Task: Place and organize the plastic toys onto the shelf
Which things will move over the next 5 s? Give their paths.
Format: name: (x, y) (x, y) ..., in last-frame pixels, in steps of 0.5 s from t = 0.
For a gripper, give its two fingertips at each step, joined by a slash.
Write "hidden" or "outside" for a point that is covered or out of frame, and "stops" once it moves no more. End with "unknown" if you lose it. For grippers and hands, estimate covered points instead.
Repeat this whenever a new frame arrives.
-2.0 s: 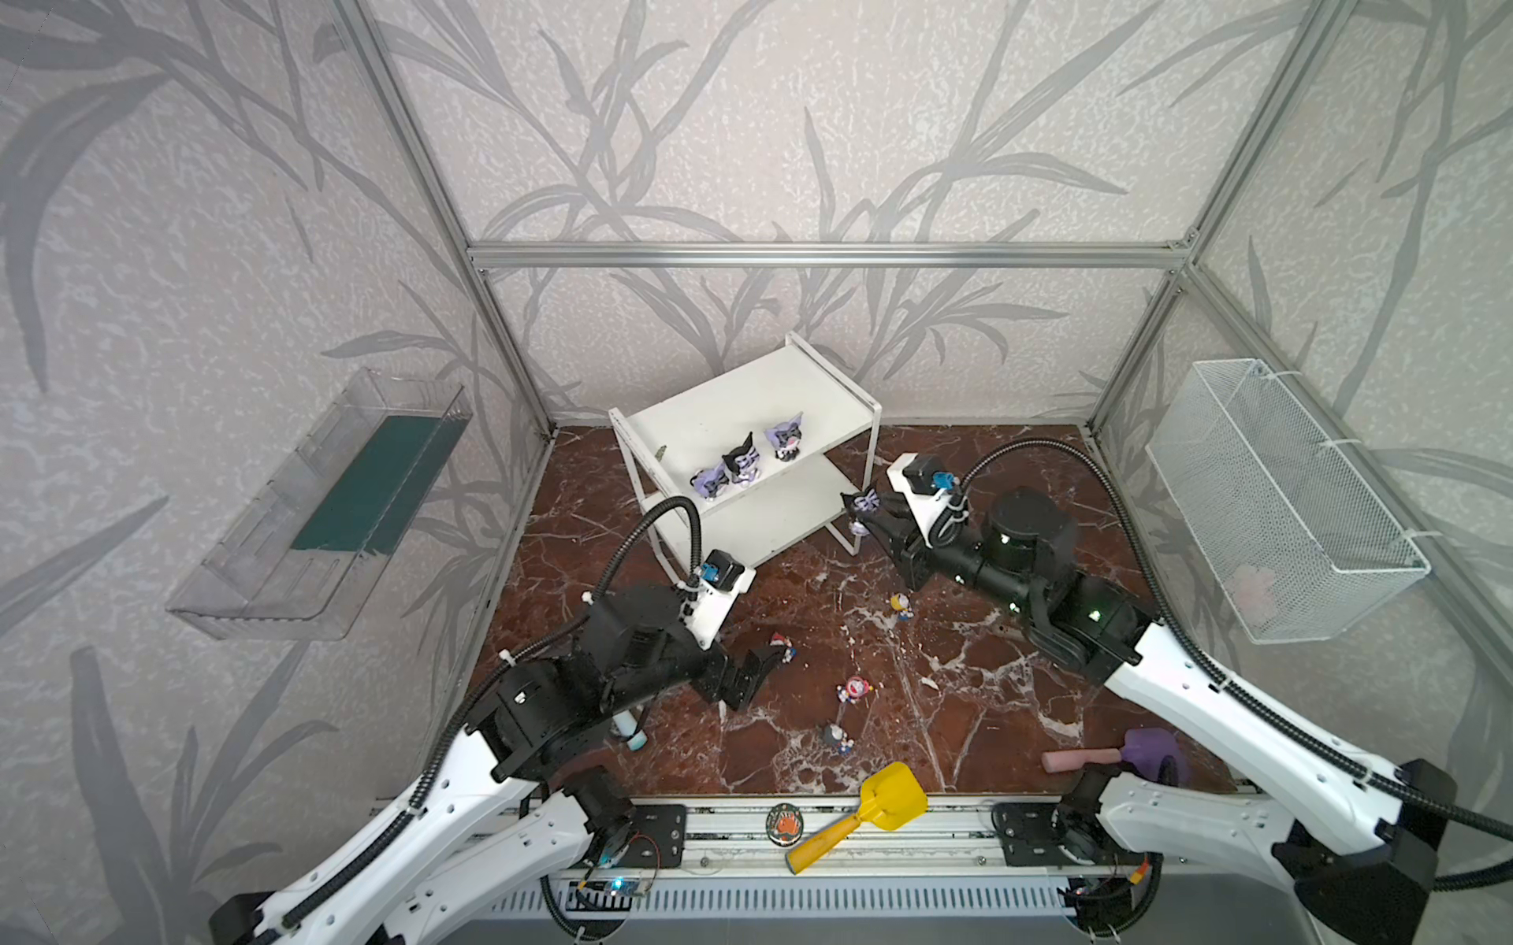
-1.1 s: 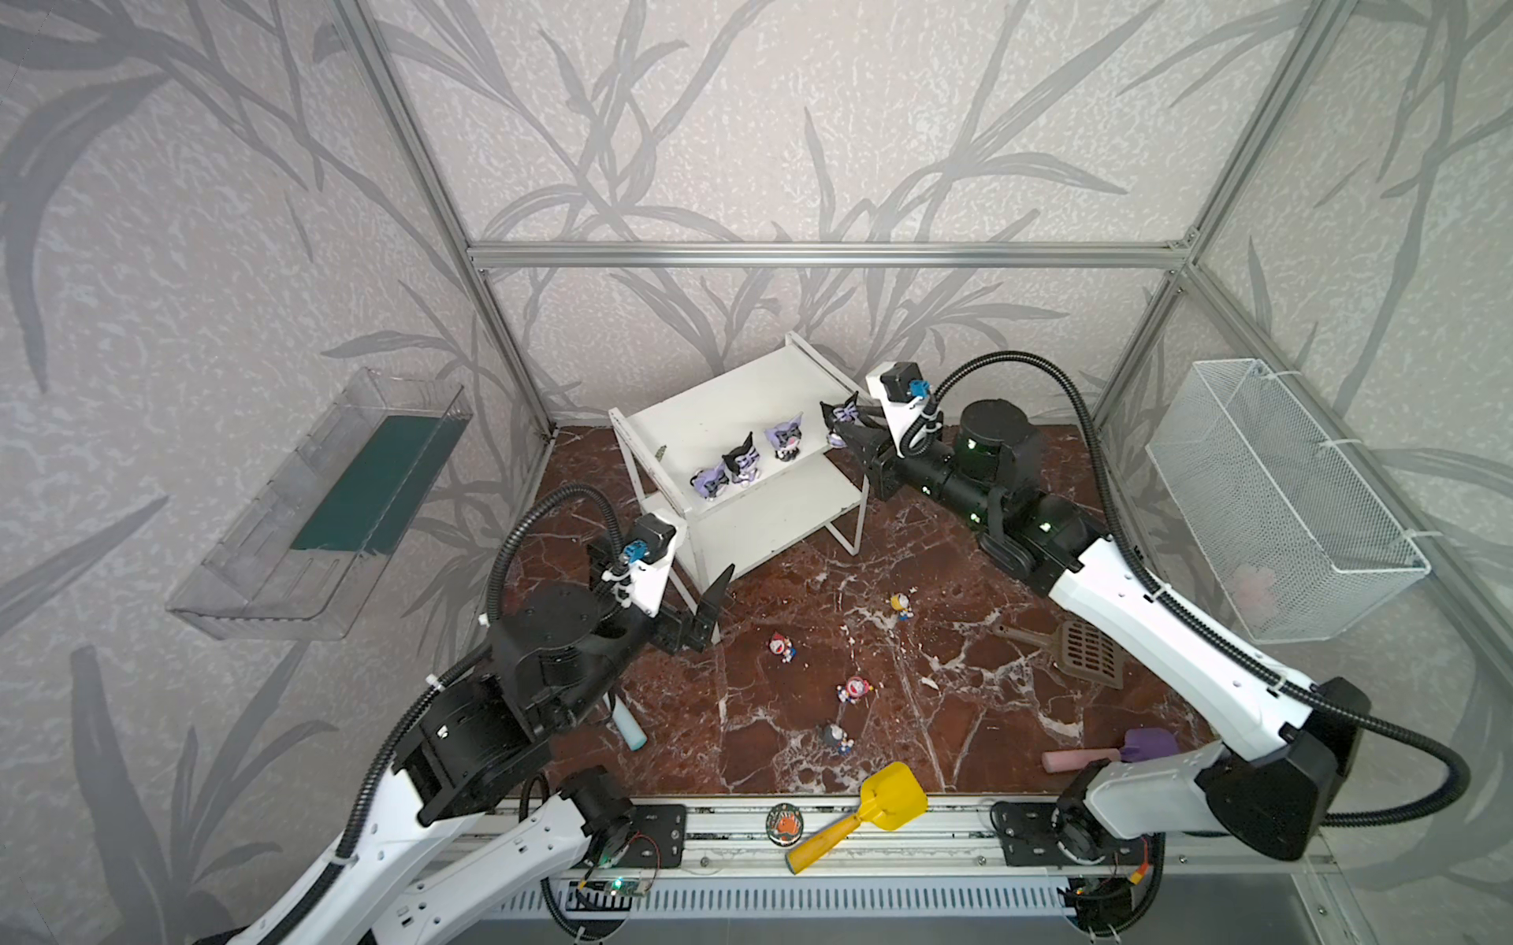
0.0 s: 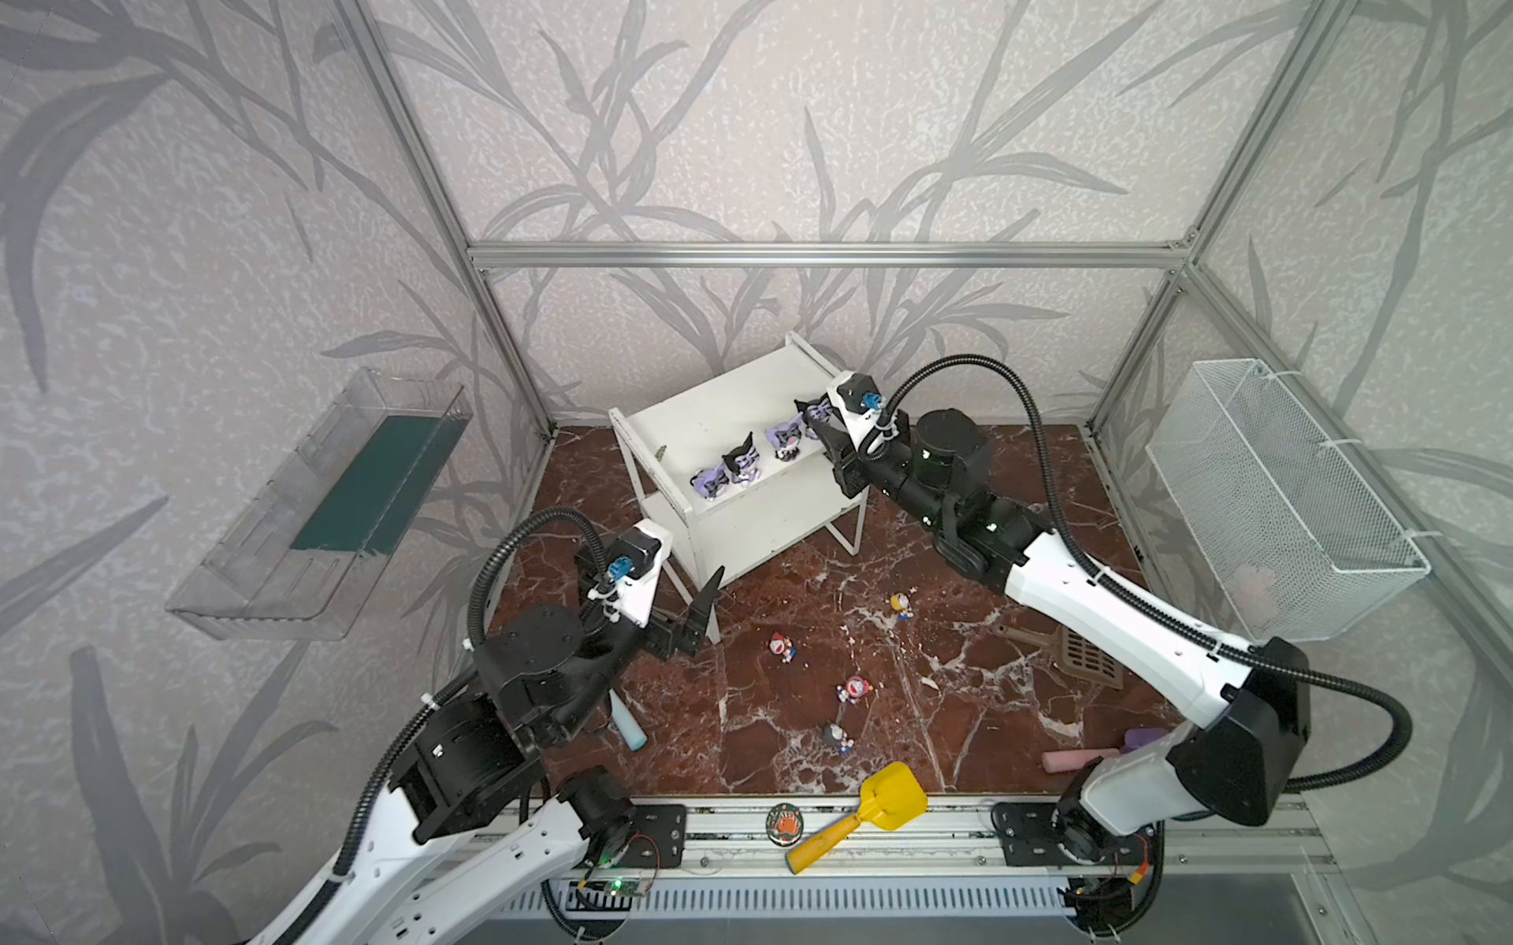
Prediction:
robot's left gripper: (650, 526)/(722, 569) (649, 526)/(721, 568) (648, 526)/(720, 567) (650, 527)/(721, 568) (651, 534)/(720, 576) (736, 569)/(782, 630) stops
robot's right gripper: (814, 418)/(829, 406) (815, 423)/(833, 409) (820, 431)/(851, 408) (893, 519)/(934, 499) (899, 598)/(924, 592) (887, 600)/(909, 595) (885, 599)/(902, 595) (884, 593)/(893, 591) (861, 595)/(872, 588) (879, 624)/(902, 613) (872, 615)/(894, 606)

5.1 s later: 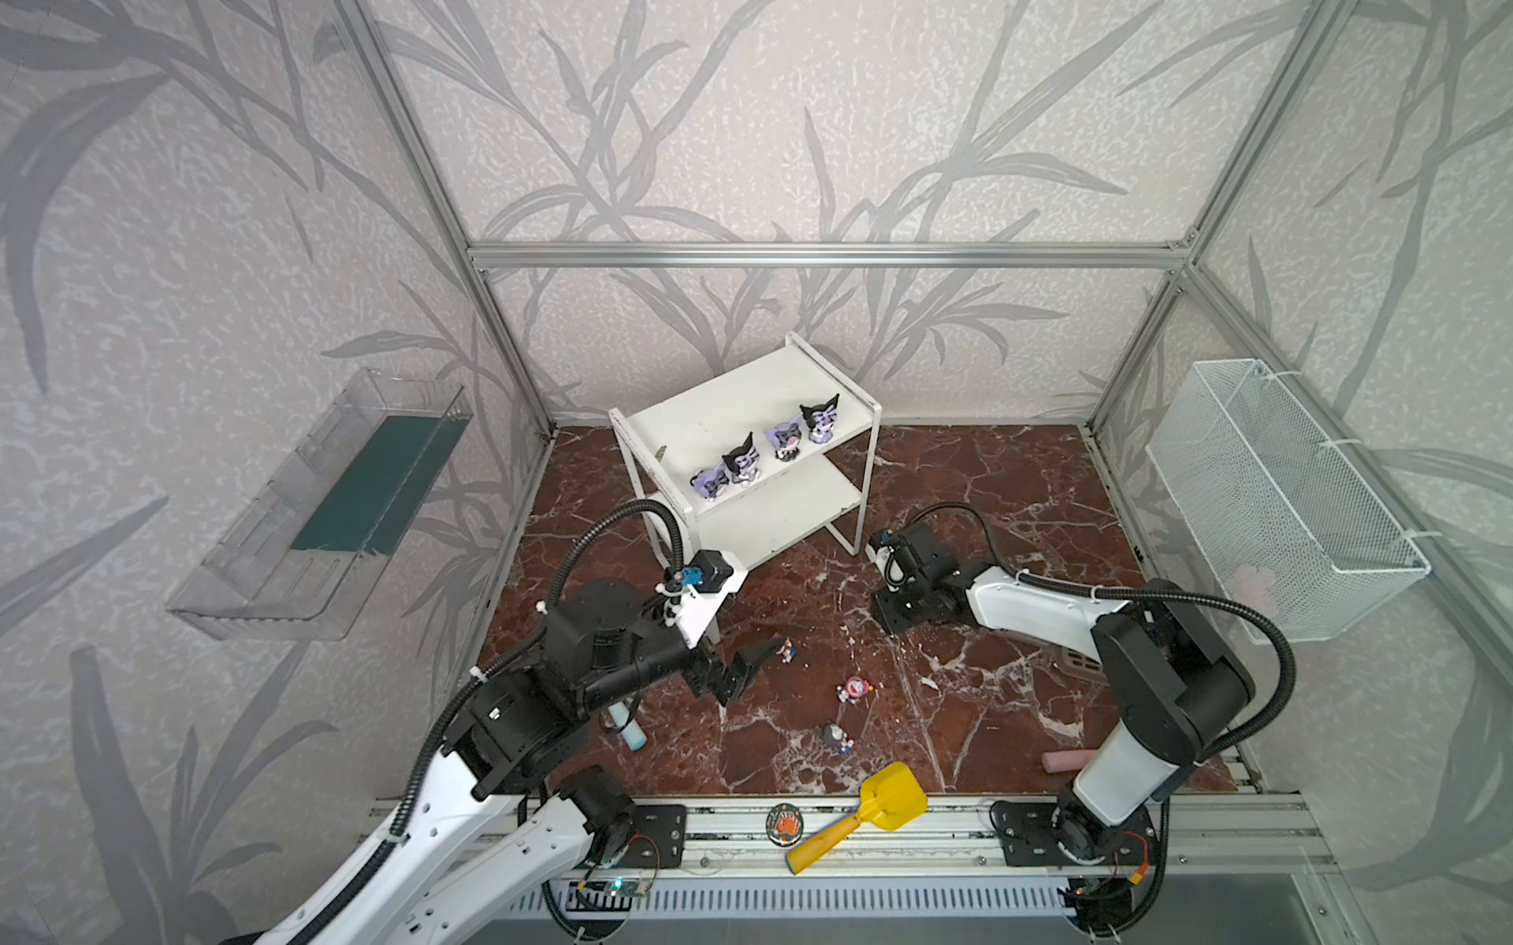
small yellow figurine: hidden hidden (868, 612) (806, 591) (776, 575) (745, 559) stops
robot's left gripper: (739, 579)/(782, 640) (739, 579)/(783, 640) (738, 578)/(782, 639) (692, 602)/(747, 645) (665, 599)/(727, 634) (646, 595)/(711, 624) stops
robot's right gripper: (872, 612)/(892, 604) (874, 619)/(892, 612) (857, 615)/(869, 608) (796, 600)/(802, 586) (741, 576)/(746, 560) (723, 563)/(728, 547) (721, 566)/(725, 550) (720, 563)/(725, 547) (719, 567)/(727, 542) (741, 584)/(753, 548) (788, 642)/(799, 610)

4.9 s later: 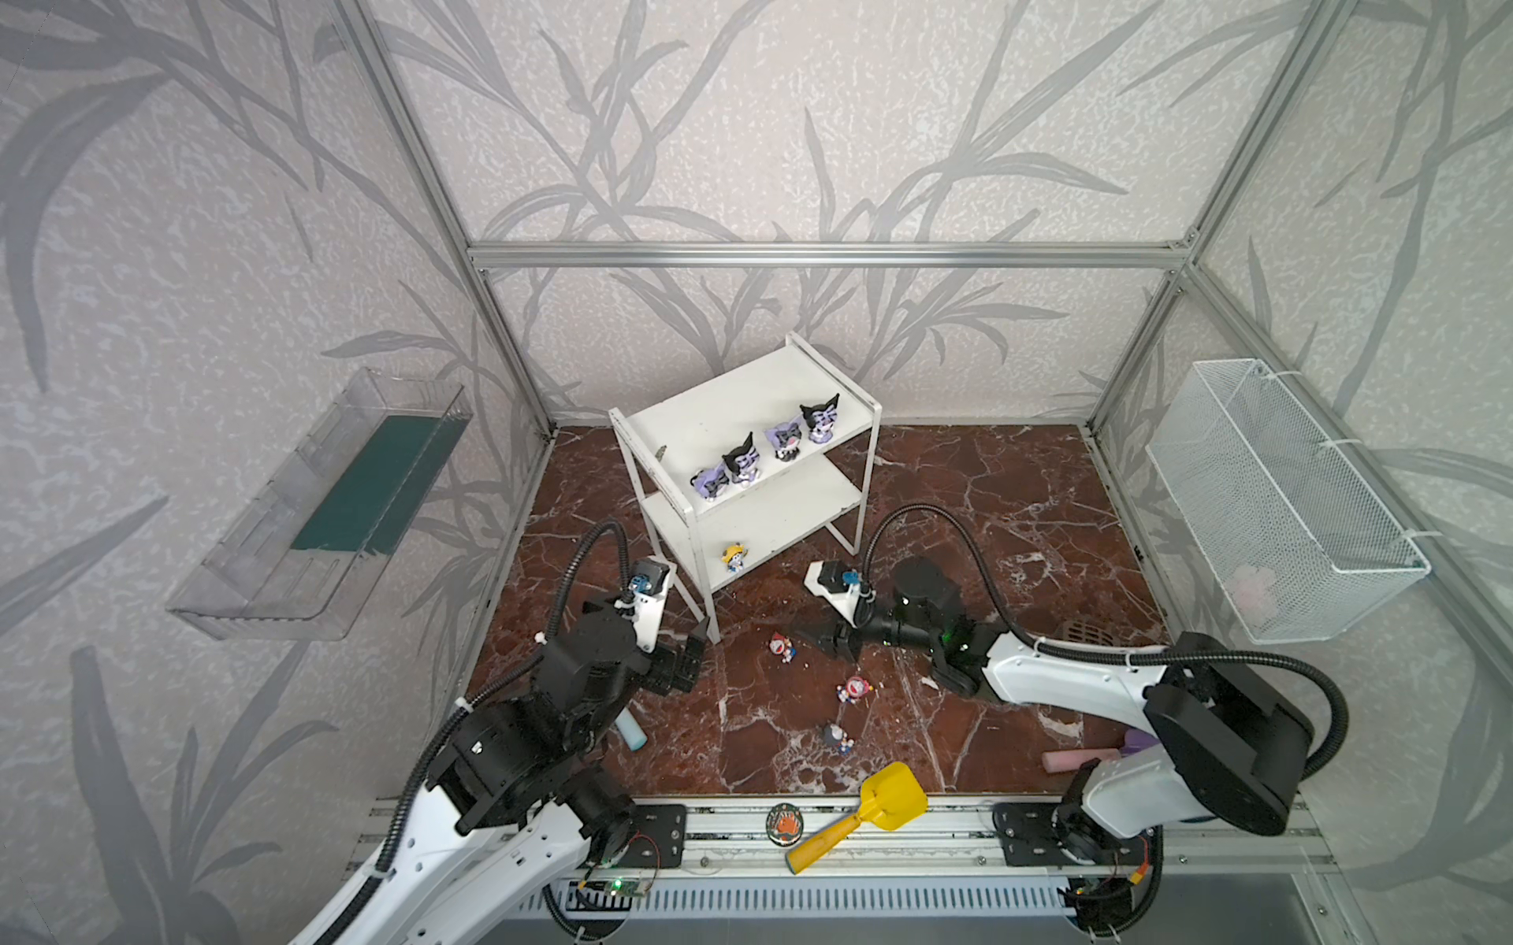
small red and black figurine: (783, 647) (783, 647) (783, 647) (782, 647) (781, 647) (783, 647) (794, 630) (790, 586) (777, 542) (770, 537) (764, 532)
robot's right gripper: (784, 626)/(796, 591) (778, 661)/(790, 633) (775, 659)/(787, 635) (772, 656)/(783, 636) (770, 656)/(780, 637) (771, 652)/(778, 638) (781, 642)/(788, 627) (779, 588)/(786, 574) (762, 546)/(768, 533) (757, 541)/(763, 528) (754, 533)/(760, 519)

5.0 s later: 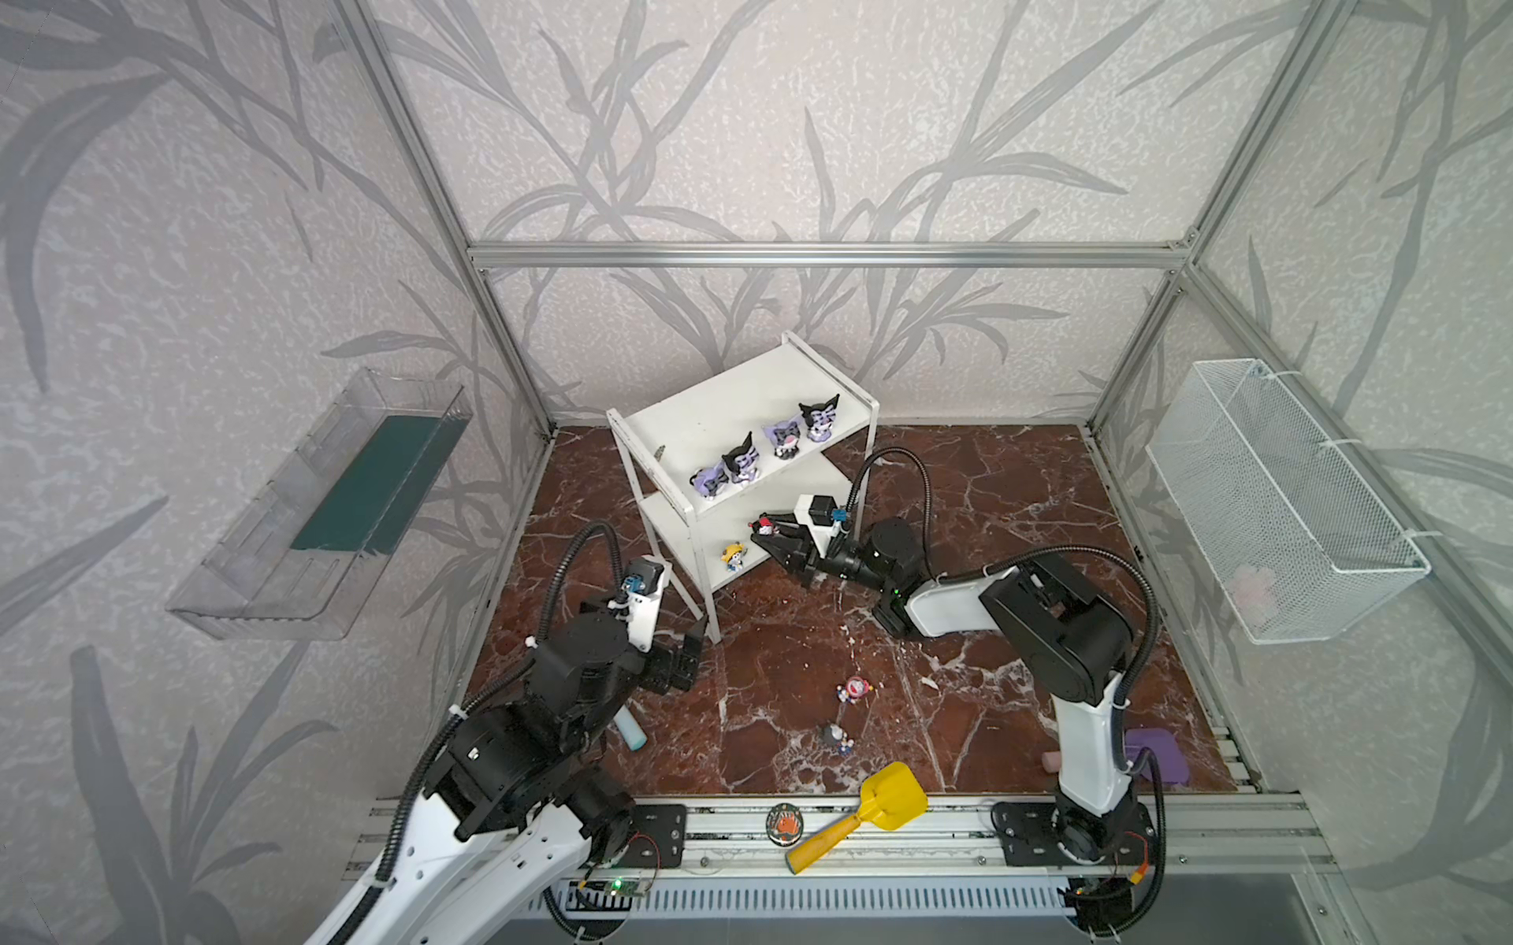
robot's left gripper: (641, 591)/(707, 618) (643, 591)/(708, 618) (643, 591)/(709, 618) (644, 592)/(710, 619) (644, 592)/(710, 619) (646, 592)/(711, 619) (653, 594)/(717, 623) (685, 610)/(742, 644) (695, 616)/(750, 653) stops
robot's right gripper: (754, 533)/(760, 519) (755, 534)/(762, 520) (756, 536)/(764, 521) (756, 537)/(764, 519) (755, 539)/(767, 514) (778, 547)/(795, 513) (828, 627)/(848, 588) (864, 711)/(891, 690) (833, 707)/(862, 697) (827, 683)/(853, 678) (832, 679)/(849, 676)

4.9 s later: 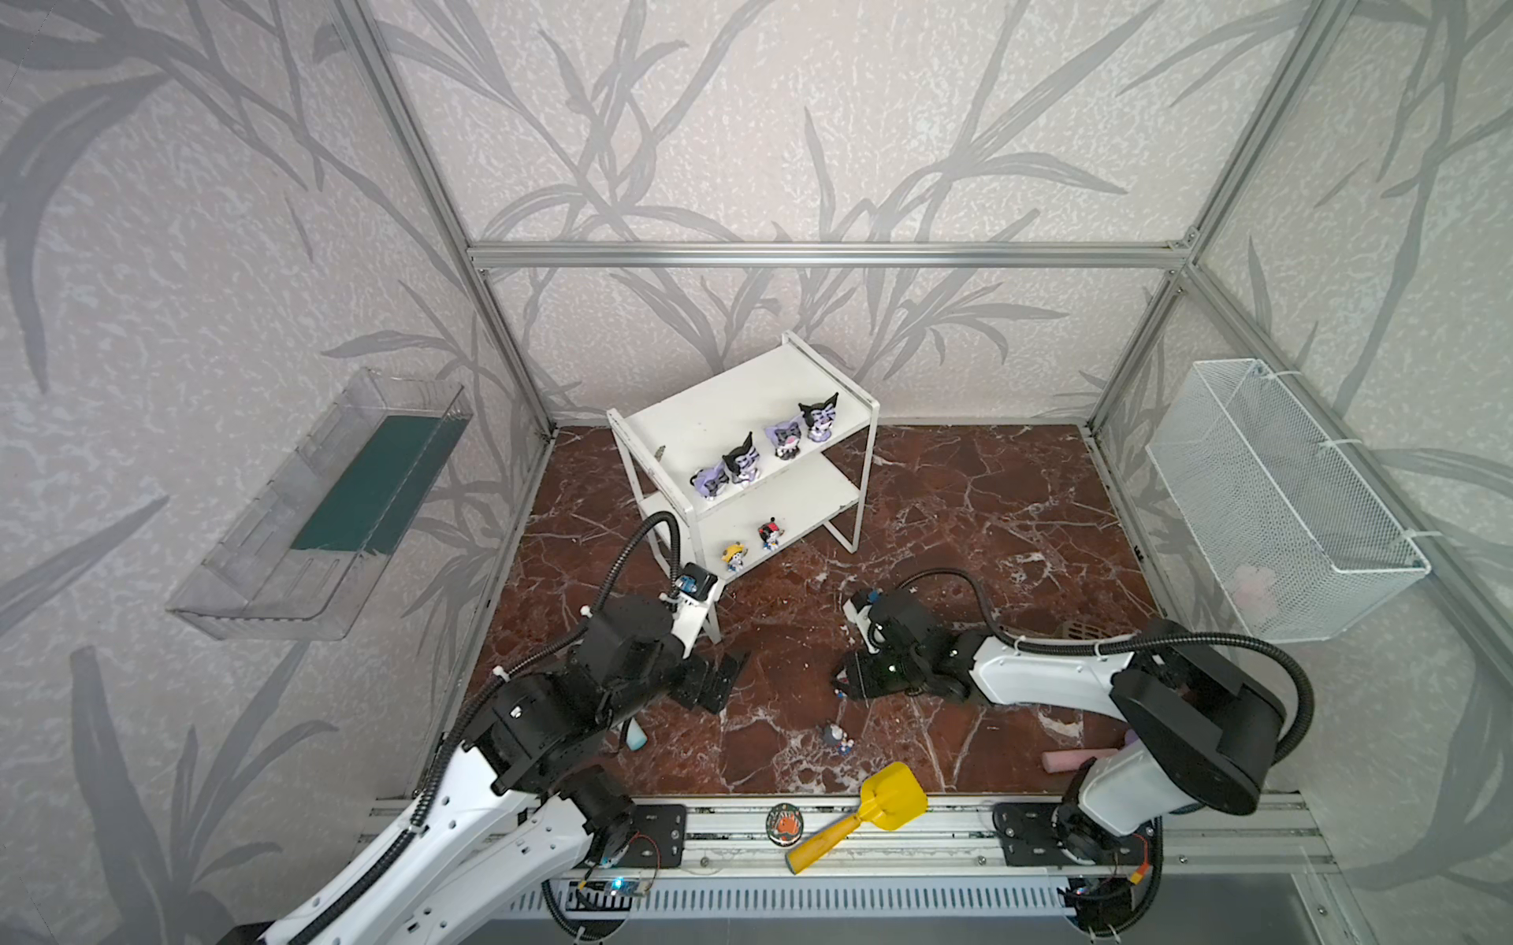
small pink figurine: (849, 683) (849, 680) (842, 633) (813, 555) (799, 527) (797, 519) stops
robot's left gripper: (695, 615)/(750, 654) (694, 614)/(749, 653) (694, 615)/(749, 653) (699, 610)/(754, 649) (697, 590)/(754, 630) stops
robot's right gripper: (831, 679)/(849, 676) (835, 675)/(849, 670) (828, 635)/(838, 626) (808, 561)/(817, 548) (794, 532)/(803, 520) (793, 522)/(802, 511) (790, 520)/(799, 507) (796, 513)/(806, 499) (795, 519)/(809, 500) (822, 536)/(846, 504) (845, 683)/(861, 645)

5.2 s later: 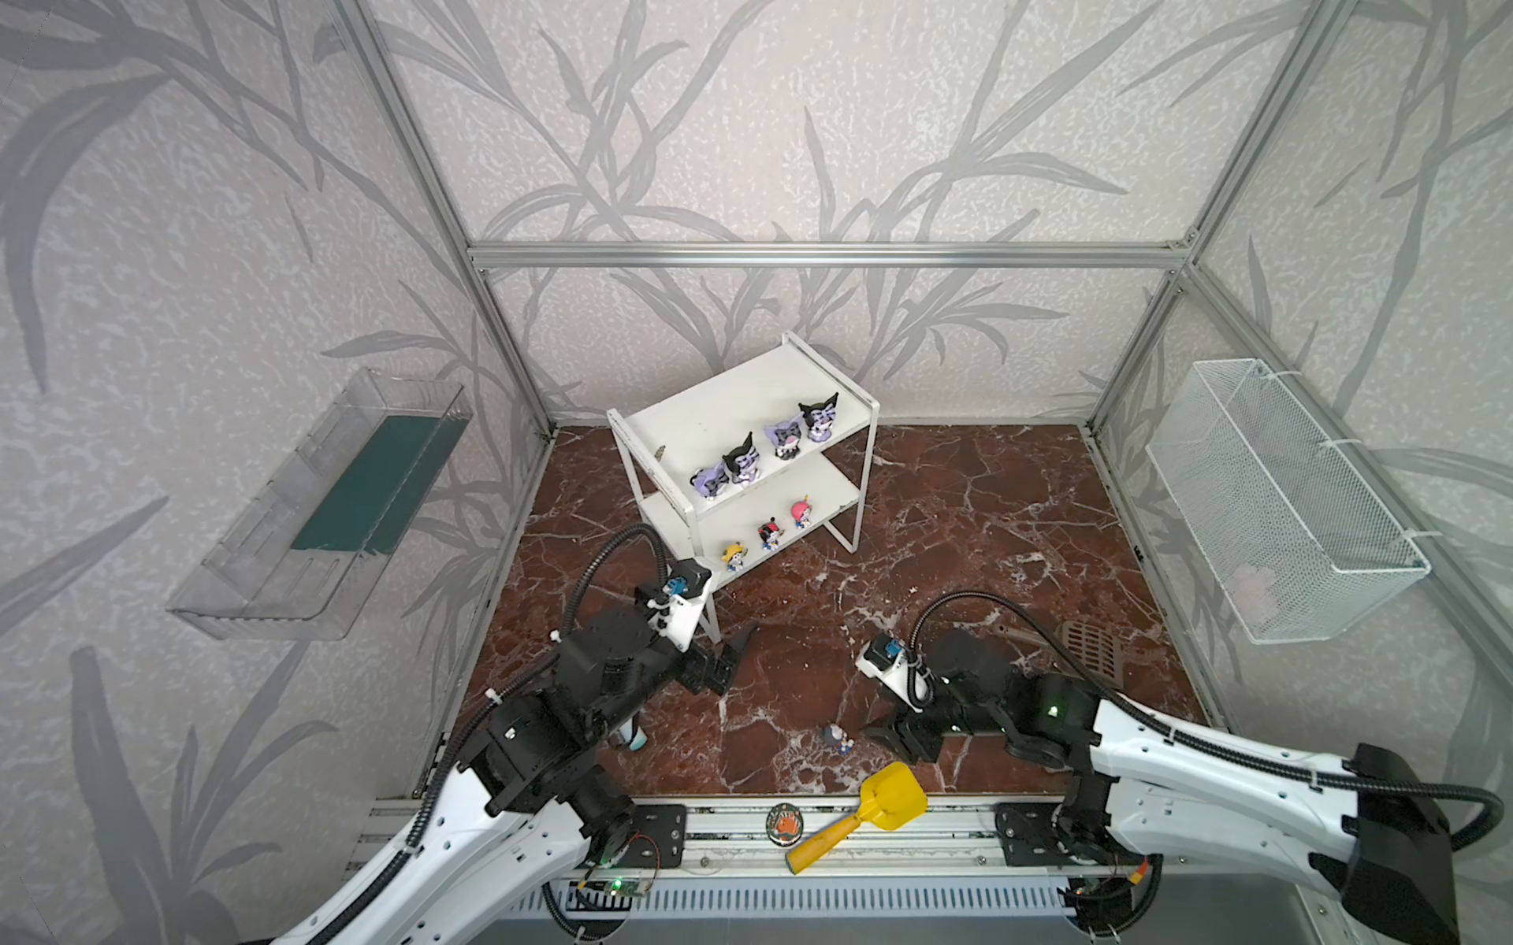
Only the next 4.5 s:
small gray figurine: (837, 739) (837, 739) (837, 739) (835, 735) (832, 728) (833, 696) (836, 618) (836, 549) (824, 516) (830, 494)
robot's left gripper: (701, 582)/(757, 625) (721, 601)/(770, 649) (758, 646)/(795, 700) (757, 645)/(794, 700) (755, 642)/(792, 697) (752, 639)/(791, 693) (708, 598)/(760, 647) (691, 588)/(748, 633) (687, 579)/(746, 622) (683, 577)/(742, 618)
robot's right gripper: (860, 733)/(876, 698) (843, 749)/(858, 723) (830, 749)/(844, 725) (824, 744)/(837, 722) (823, 742)/(830, 727) (814, 700)/(821, 687) (825, 624)/(834, 611) (826, 545)/(837, 532) (817, 518)/(828, 506) (824, 498)/(836, 487)

